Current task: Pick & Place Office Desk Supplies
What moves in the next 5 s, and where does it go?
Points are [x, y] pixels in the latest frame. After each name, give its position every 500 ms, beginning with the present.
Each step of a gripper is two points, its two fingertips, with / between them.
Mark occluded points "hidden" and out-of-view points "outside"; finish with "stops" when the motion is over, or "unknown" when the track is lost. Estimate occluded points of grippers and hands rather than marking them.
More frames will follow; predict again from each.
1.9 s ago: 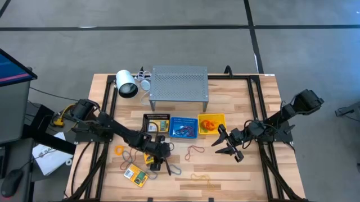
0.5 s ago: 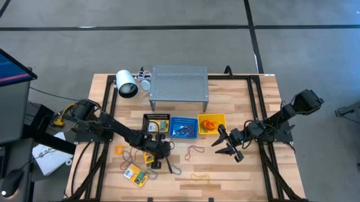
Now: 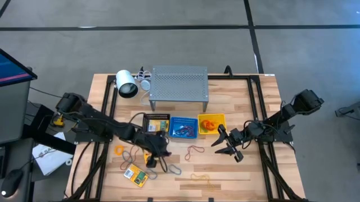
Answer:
purple rubber band: [169, 154] [174, 147] [177, 145] [177, 145] [176, 146] [176, 146] [177, 146] [188, 139] [203, 129] [210, 126] [210, 126]
robot's left gripper: [169, 155]/[169, 155] [175, 147]/[175, 147] [178, 146]/[178, 146] [178, 146]/[178, 146] [178, 146]/[178, 146] [179, 144]/[178, 147] [180, 140]/[176, 149] [171, 136]/[167, 145] [170, 136]/[166, 145] [165, 128]/[163, 137] [155, 123]/[154, 132]
robot's right gripper: [214, 152]/[211, 146] [203, 144]/[202, 138] [188, 142]/[187, 136] [179, 146]/[176, 141] [178, 145]/[177, 144] [179, 146]/[178, 146] [179, 146]/[179, 145] [189, 140]/[189, 140] [206, 128]/[206, 128] [214, 126]/[214, 126] [214, 124]/[214, 124]

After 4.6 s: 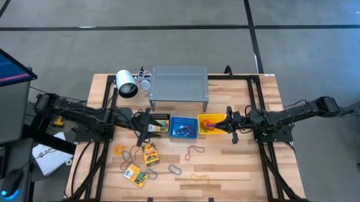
robot's left gripper: [163, 127]/[161, 136] [155, 122]/[153, 131] [154, 122]/[153, 131] [154, 122]/[153, 131] [154, 122]/[153, 131] [154, 122]/[153, 131] [154, 122]/[153, 131] [153, 131]/[150, 139] [151, 139]/[146, 148] [154, 134]/[150, 143] [158, 129]/[156, 138]
robot's right gripper: [214, 126]/[213, 125] [214, 124]/[214, 124] [212, 124]/[212, 124] [210, 126]/[210, 126] [210, 126]/[210, 125] [210, 127]/[211, 123] [205, 129]/[206, 122] [207, 145]/[204, 138] [188, 162]/[187, 155] [197, 162]/[198, 155] [194, 151]/[195, 144]

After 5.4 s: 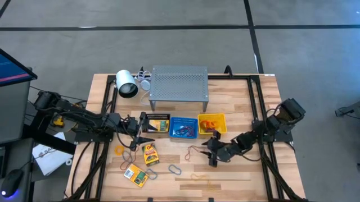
red rubber band: [193, 152] [193, 152] [193, 152] [193, 152] [193, 152] [192, 152] [191, 153] [190, 149] [189, 144] [189, 139] [194, 138]
robot's right gripper: [200, 151]/[201, 144] [199, 151]/[201, 145] [197, 153]/[199, 146] [198, 154]/[200, 147] [199, 153]/[200, 149] [199, 152]/[199, 152] [197, 151]/[197, 151] [194, 149]/[194, 149] [195, 142]/[195, 142] [191, 138]/[191, 138] [196, 132]/[196, 132]

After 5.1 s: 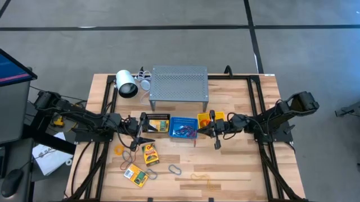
red rubber band: [195, 138] [191, 131] [185, 130] [182, 131] [181, 131] [181, 131] [182, 131] hidden hidden hidden [183, 131]
robot's right gripper: [196, 130]/[196, 130] [193, 125]/[193, 125] [188, 124]/[188, 124] [182, 128]/[182, 128] [183, 131]/[183, 131] [184, 132]/[185, 129] [182, 131]/[183, 124] [174, 132]/[174, 124] [171, 129]/[172, 121] [168, 134]/[167, 125] [193, 129]/[192, 119]

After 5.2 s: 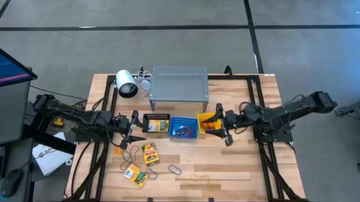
robot's left gripper: [149, 130]/[146, 139] [152, 132]/[149, 141] [152, 139]/[148, 148] [151, 140]/[147, 148] [150, 144]/[145, 152] [148, 154]/[144, 162] [139, 158]/[137, 166] [124, 149]/[125, 156] [119, 143]/[120, 151] stops
robot's right gripper: [205, 132]/[203, 123] [214, 139]/[210, 130] [210, 138]/[207, 129] [203, 135]/[200, 127] [203, 135]/[200, 127] [205, 142]/[201, 134] [204, 143]/[201, 135] [205, 147]/[202, 139] stops

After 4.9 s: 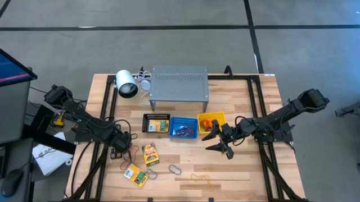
robot's left gripper: [119, 141]/[119, 149] [119, 145]/[119, 147] [122, 149]/[122, 149] [134, 144]/[134, 145] [152, 129]/[152, 129] [165, 122]/[165, 123] [168, 123]/[168, 124] stops
robot's right gripper: [205, 149]/[202, 141] [205, 149]/[202, 141] [205, 149]/[202, 141] [204, 147]/[202, 139] [193, 143]/[192, 136] [174, 150]/[173, 142] [169, 150]/[168, 141] [165, 141]/[164, 132] [163, 139]/[163, 130] [164, 138]/[163, 129] [163, 136]/[163, 132]

